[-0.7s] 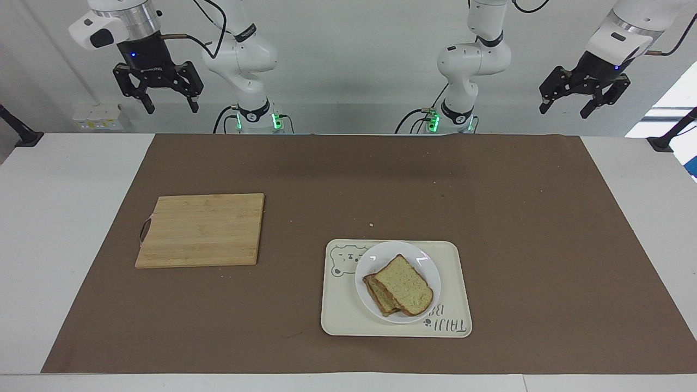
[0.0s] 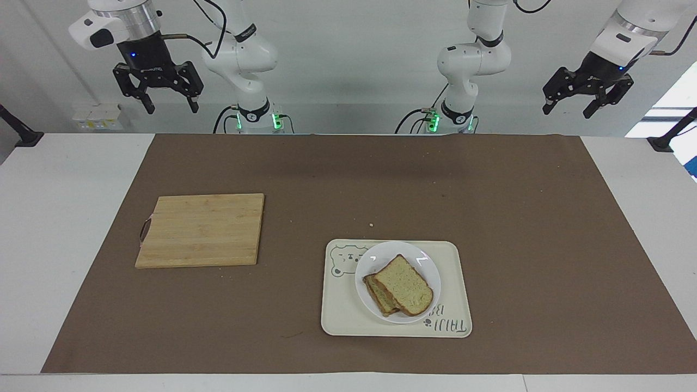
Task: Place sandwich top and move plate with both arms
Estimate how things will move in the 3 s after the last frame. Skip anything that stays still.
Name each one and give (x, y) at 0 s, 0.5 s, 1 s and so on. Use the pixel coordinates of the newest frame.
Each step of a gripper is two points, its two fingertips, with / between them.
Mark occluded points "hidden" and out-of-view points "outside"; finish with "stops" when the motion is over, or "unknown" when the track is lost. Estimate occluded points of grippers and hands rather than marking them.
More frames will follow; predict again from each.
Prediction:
left gripper: (151, 113)/(195, 112) (151, 113)/(195, 112) (151, 113)/(195, 112) (151, 113)/(195, 112) (152, 114)/(196, 113) (156, 120)/(200, 119) (155, 127)/(198, 127)

